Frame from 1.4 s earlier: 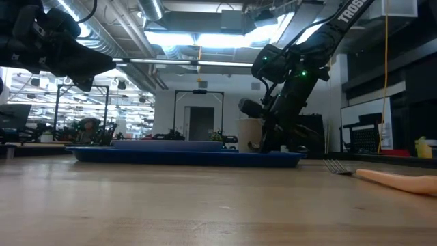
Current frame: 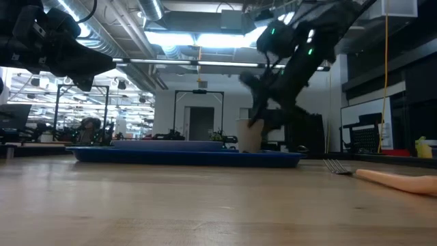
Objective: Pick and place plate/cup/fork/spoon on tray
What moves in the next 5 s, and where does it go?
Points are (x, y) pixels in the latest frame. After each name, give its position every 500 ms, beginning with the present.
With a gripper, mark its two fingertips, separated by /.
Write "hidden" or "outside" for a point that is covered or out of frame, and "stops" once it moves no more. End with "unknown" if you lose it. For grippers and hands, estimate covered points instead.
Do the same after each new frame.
fork with orange handle: (388, 178) (388, 178) (388, 178) (388, 178) (388, 178) (388, 178) (381, 176) (346, 167) (312, 159) (279, 151) (246, 144)
robot's right gripper: (243, 127)/(255, 133) (245, 105)/(261, 118) (281, 112)/(304, 117) (309, 139)/(335, 138) (321, 170)/(350, 171) (320, 180)/(350, 182) (338, 179)/(356, 180) (315, 173)/(325, 175) (266, 118)/(272, 119) (241, 121)/(246, 122) (233, 136)/(237, 137)

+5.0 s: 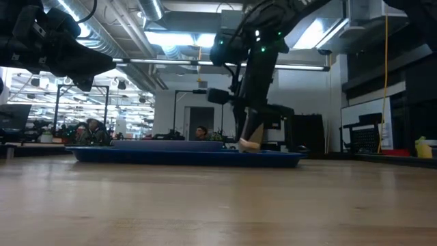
fork with orange handle: (246, 144) (241, 152) (240, 156) stops
robot's right gripper: (233, 136)/(237, 137) (229, 151)/(233, 152) (235, 152)/(240, 153) (235, 153)/(241, 153) (234, 153)/(240, 154) (233, 153)/(239, 154) (230, 152)/(239, 154) (230, 143)/(239, 144) (228, 135)/(236, 138) (300, 96)/(305, 97) (331, 118)/(332, 120)

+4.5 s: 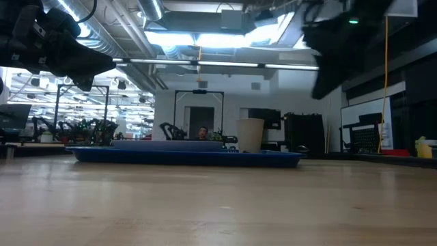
robot's right gripper: (300, 96)/(305, 97) (331, 118)/(332, 120) (319, 102)/(317, 104) (323, 104)/(319, 106) (322, 96)/(319, 99) (299, 113)/(300, 115) (250, 124)/(252, 124) (260, 148)/(262, 147) (255, 157)/(257, 154) (255, 149)/(257, 146) (246, 145)/(247, 143)

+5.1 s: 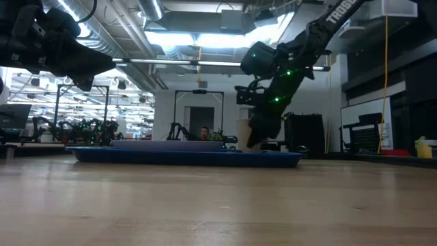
robot's right gripper: (245, 144)/(246, 142) (244, 145)/(244, 144) (239, 150)/(239, 150) (234, 146)/(234, 146) (238, 150)/(238, 150) (242, 152)/(242, 152) (245, 151)/(245, 151) (245, 152)/(245, 152) (244, 152)/(244, 152) (254, 128)/(254, 128) (294, 124)/(294, 125)

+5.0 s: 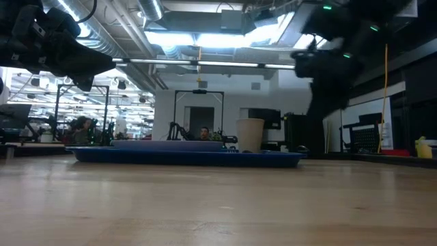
robot's right gripper: (294, 123)/(294, 123) (300, 129)/(300, 129) (275, 139)/(275, 139) (267, 151)/(267, 151) (269, 156)/(269, 156) (268, 156)/(268, 156) (260, 154)/(260, 153) (260, 157)/(260, 157) (255, 154)/(255, 154) (263, 119)/(263, 119) (316, 109)/(316, 110)

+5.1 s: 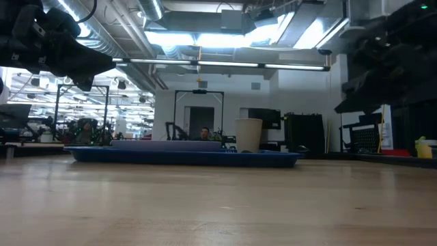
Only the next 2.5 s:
robot's right gripper: (323, 109)/(323, 109) (334, 87)/(334, 88) (336, 73)/(336, 73) stops

